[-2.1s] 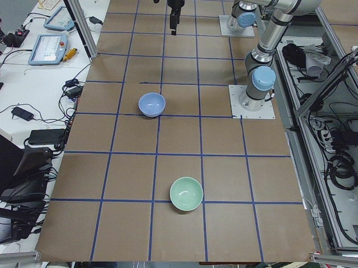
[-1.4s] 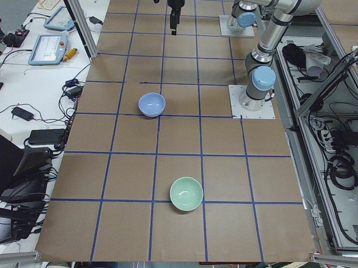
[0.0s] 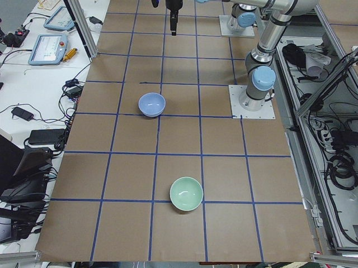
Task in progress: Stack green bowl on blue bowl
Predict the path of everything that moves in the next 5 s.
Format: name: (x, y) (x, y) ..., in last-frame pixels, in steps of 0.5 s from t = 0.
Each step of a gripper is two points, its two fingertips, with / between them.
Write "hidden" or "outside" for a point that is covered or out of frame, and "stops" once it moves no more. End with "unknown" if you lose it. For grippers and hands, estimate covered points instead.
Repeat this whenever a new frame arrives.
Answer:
robot's left gripper: (174, 36)/(175, 24) (176, 40)/(176, 29) (175, 44)/(175, 32) (174, 48)/(174, 36) (172, 64)/(172, 51) (172, 91)/(174, 76) (179, 116)/(181, 100) (185, 140)/(189, 123) (192, 164)/(200, 147) (198, 174)/(211, 161) (195, 181)/(212, 174)

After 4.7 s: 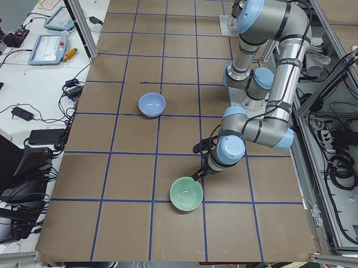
robot's left gripper: (197, 176)/(212, 166) (195, 186)/(212, 179) (195, 191)/(212, 187) (195, 192)/(212, 187) (196, 193)/(210, 189) (198, 194)/(206, 192) (201, 194)/(203, 193) (202, 194)/(202, 193) (202, 194)/(202, 193) (201, 193)/(202, 193) (199, 191)/(200, 191)

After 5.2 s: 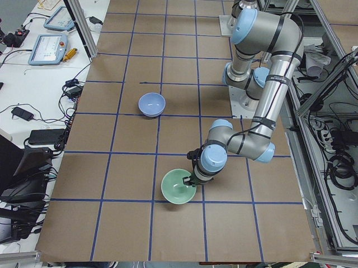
green bowl: (178, 186) (161, 153) (144, 119) (139, 100) (144, 96) (148, 94) (152, 96) (155, 100) (157, 103) (153, 102) (152, 102)
robot's left gripper: (192, 183)/(193, 183) (169, 150)/(170, 150) (153, 116)/(154, 116) (154, 95)/(155, 95) (159, 91)/(160, 91) (162, 94)/(163, 94) (167, 98)/(167, 98) (168, 98)/(169, 98) (164, 99)/(173, 98) (161, 98)/(174, 97) (158, 91)/(172, 90)

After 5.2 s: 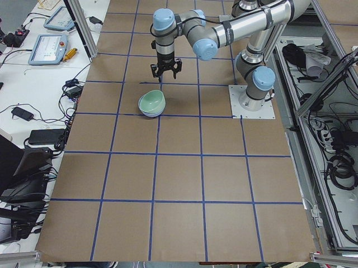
robot's left gripper: (160, 83)/(174, 80) (164, 63)/(175, 57) (170, 53)/(176, 43) (175, 46)/(176, 36) (177, 42)/(177, 31) (175, 40)/(175, 29) (175, 38)/(176, 26) (177, 38)/(177, 27) (178, 40)/(178, 29) (177, 41)/(177, 30) (175, 38)/(175, 27)

